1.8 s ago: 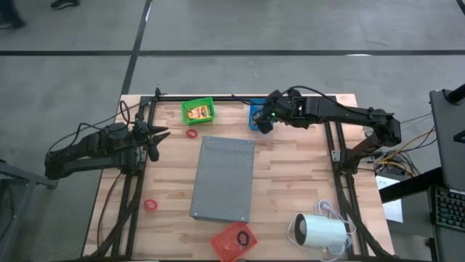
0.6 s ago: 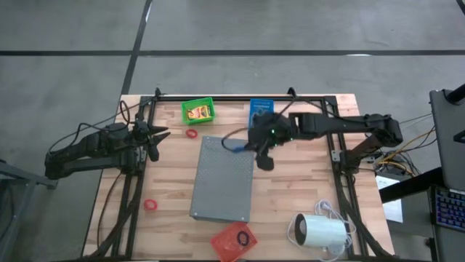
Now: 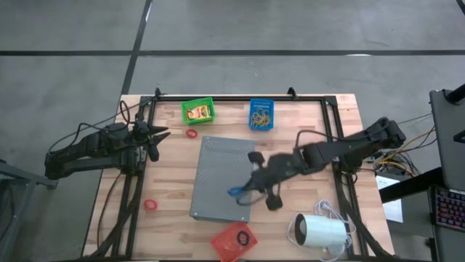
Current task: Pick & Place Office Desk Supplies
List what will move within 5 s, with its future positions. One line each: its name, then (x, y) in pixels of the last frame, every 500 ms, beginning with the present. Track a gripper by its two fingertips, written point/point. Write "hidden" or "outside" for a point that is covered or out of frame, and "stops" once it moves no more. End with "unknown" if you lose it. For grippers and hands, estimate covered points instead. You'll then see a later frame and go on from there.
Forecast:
blue coil hair tie: (236, 191) (243, 225) (243, 240) (238, 243) (233, 246) (234, 246) (236, 244) stops
robot's right gripper: (243, 190)/(243, 190) (253, 225)/(253, 225) (250, 241)/(250, 241) (239, 247)/(239, 247) (237, 245)/(237, 245) (238, 244)/(238, 244) (243, 241)/(243, 240) (244, 242)/(244, 242) (244, 243)/(244, 243) (242, 242)/(242, 242) (242, 242)/(242, 238)

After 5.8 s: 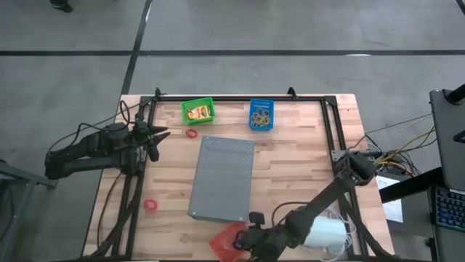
robot's left gripper: (168, 128)/(170, 133) (168, 128)/(170, 133) (168, 128)/(170, 133) (168, 128)/(170, 133) (168, 128)/(170, 133) (168, 128)/(170, 133) (168, 128)/(170, 133) (175, 127)/(177, 130) (182, 128)/(184, 131) (187, 129)/(189, 133) (189, 129)/(192, 138)
robot's right gripper: (242, 249)/(242, 242) (240, 233)/(240, 228) (249, 190)/(249, 186) (271, 150)/(271, 147) (284, 136)/(285, 133) (288, 133)/(288, 130) (286, 134)/(287, 131) stops

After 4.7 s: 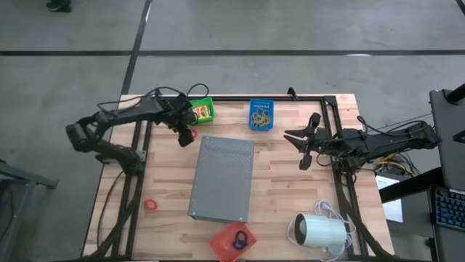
red coil hair tie: (191, 133) (191, 133) (191, 133) (192, 133) (192, 131) hidden (201, 135) (204, 151) (207, 178) (211, 204) (222, 225)
robot's left gripper: (188, 129)/(191, 136) (190, 130)/(192, 139) (190, 133)/(192, 141) (191, 133)/(192, 137) (192, 134)/(192, 135) (192, 131)/(192, 132) (202, 136)/(202, 137) (205, 153)/(205, 153) (206, 179)/(206, 180) (209, 208)/(208, 209) (220, 229)/(219, 230)

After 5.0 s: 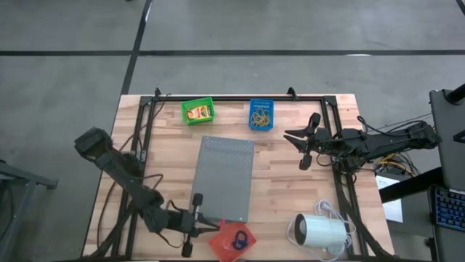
blue coil hair tie: (239, 244) (239, 244) (239, 244) (239, 244) (239, 243) (237, 244) (231, 250) (227, 255) stops
red coil hair tie: (222, 225) (224, 244) (226, 248) (224, 246) (223, 243) (221, 242) (217, 242) (213, 243) (213, 247) hidden hidden
grey perforated metal box: (222, 179) (222, 179) (222, 179) (222, 179) (222, 178) (221, 178) (218, 178) (216, 178) (220, 174) (224, 169) (224, 169)
red plastic basket: (232, 242) (232, 242) (232, 242) (232, 242) (231, 241) (230, 242) (225, 245) (220, 248) stops
black coil hair tie: (241, 237) (241, 237) (241, 237) (241, 237) (241, 237) (239, 238) (234, 243) (230, 247) stops
robot's left gripper: (220, 229)/(219, 230) (223, 248)/(223, 249) (225, 252)/(225, 253) (226, 248)/(226, 249) (224, 243)/(224, 244) (224, 241)/(224, 248) (223, 241)/(223, 249) (217, 238)/(217, 246) (222, 231)/(222, 239) (225, 231)/(225, 239) (228, 237)/(228, 245)

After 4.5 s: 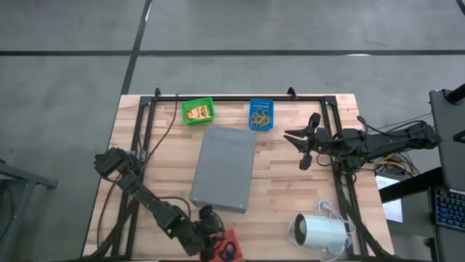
robot's left gripper: (225, 231)/(225, 239) (228, 237)/(228, 245) (223, 234)/(225, 241) (223, 234)/(225, 241) (222, 232)/(225, 242) (218, 231)/(221, 243) (190, 220)/(195, 230) (167, 218)/(175, 224) (157, 209)/(166, 214) (153, 207)/(161, 210) (152, 205)/(159, 208)

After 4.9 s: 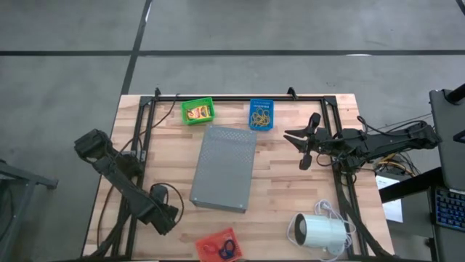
red coil hair tie: hidden hidden hidden hidden hidden hidden (195, 213) (200, 220) (208, 234) (216, 247) hidden
robot's left gripper: (152, 206)/(159, 209) (154, 206)/(160, 209) (158, 208)/(159, 208) (161, 207)/(161, 208) (168, 207)/(168, 207) (174, 202)/(174, 202) (192, 203)/(192, 204) (199, 226)/(199, 227) (209, 244)/(209, 245) (219, 252)/(219, 253) (217, 249)/(217, 250)

